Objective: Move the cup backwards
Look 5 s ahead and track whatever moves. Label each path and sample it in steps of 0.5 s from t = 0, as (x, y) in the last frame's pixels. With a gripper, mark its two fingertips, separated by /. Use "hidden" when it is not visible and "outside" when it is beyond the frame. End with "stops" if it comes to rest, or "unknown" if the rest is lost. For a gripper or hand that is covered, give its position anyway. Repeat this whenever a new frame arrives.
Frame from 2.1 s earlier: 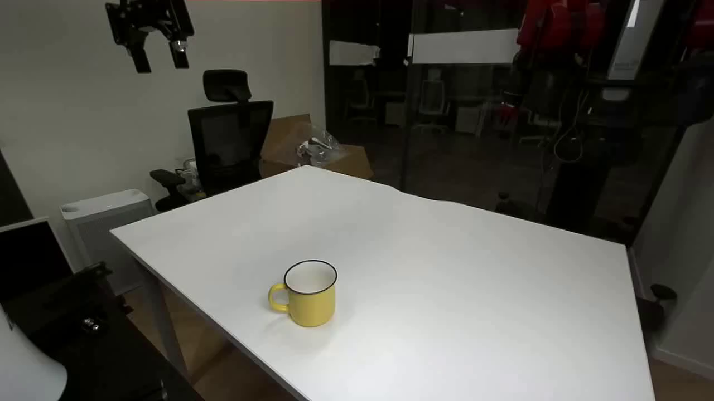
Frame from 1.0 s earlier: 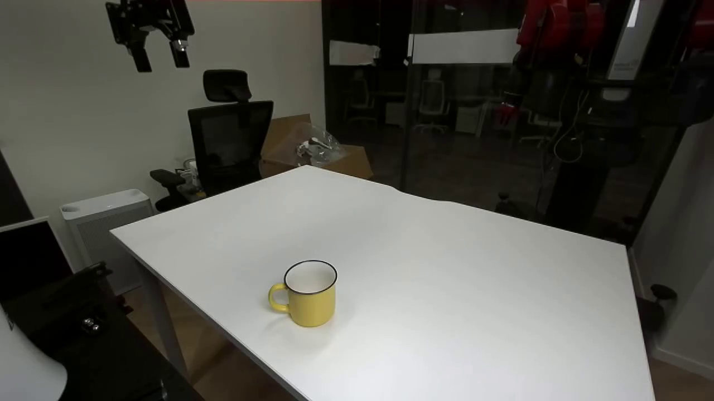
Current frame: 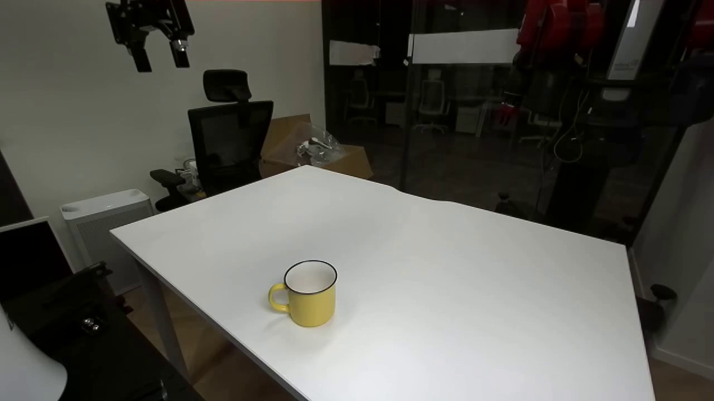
gripper: (183, 67)/(148, 71) (183, 67)/(148, 71) (192, 67)/(157, 71) (261, 90)/(229, 94) (267, 102)/(234, 105) (269, 165)/(235, 159) (272, 182)/(238, 174) (300, 188)/(265, 182) (313, 202)/(277, 197) (321, 267)/(284, 256) (325, 269)/(286, 260)

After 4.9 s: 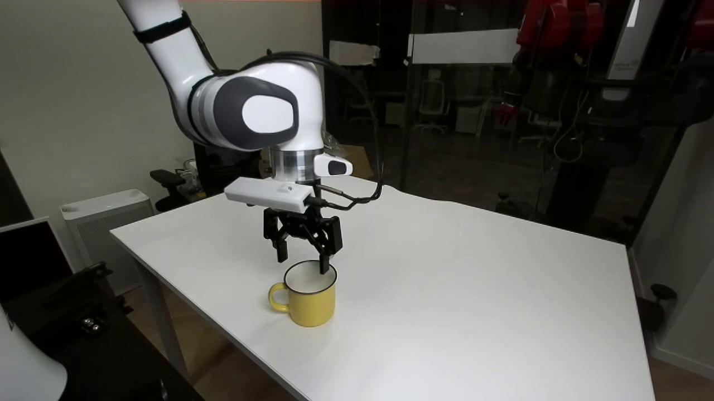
yellow mug: (308, 293) (309, 292) (310, 291) (314, 288) (325, 278) (329, 274) (347, 255) (360, 237) (356, 226) (363, 224) (364, 225)
gripper: (325, 270)/(286, 260) (322, 263)/(283, 256) (314, 277)/(278, 269) (310, 278)/(293, 274) (310, 271)/(306, 270) (311, 270)/(307, 269) (325, 260)/(321, 260) (346, 228)/(343, 228) (343, 219)/(340, 218) (353, 218)/(350, 217) (357, 222)/(349, 219)

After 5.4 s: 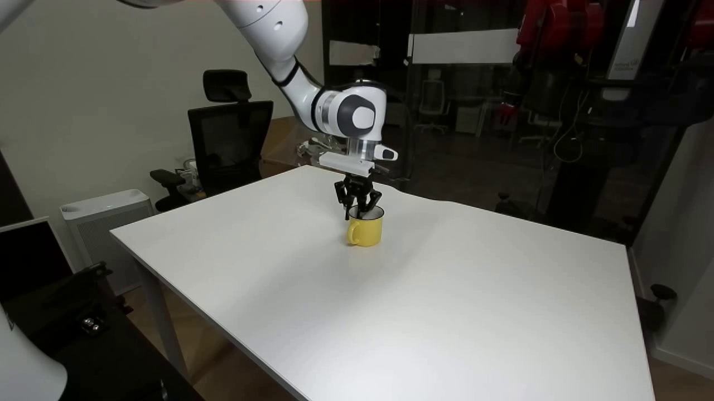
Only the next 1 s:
gripper: (359, 222)/(349, 219) (365, 220)/(348, 215) (370, 198)/(343, 193)

